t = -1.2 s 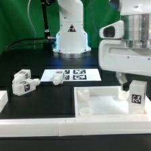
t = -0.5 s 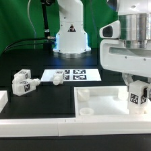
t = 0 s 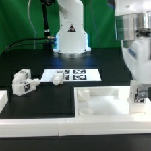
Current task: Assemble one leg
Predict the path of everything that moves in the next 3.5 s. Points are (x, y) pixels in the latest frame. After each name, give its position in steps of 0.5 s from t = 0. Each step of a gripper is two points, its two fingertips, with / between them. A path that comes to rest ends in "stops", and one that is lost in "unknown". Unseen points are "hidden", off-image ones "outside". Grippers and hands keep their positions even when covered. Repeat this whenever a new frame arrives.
gripper: (139, 91)/(142, 96) (141, 91)/(146, 98) (129, 92)/outside (124, 96)/outside (132, 96)/(145, 97) (134, 95)/(142, 98) (140, 95)/(139, 100) (139, 93)/(138, 101)

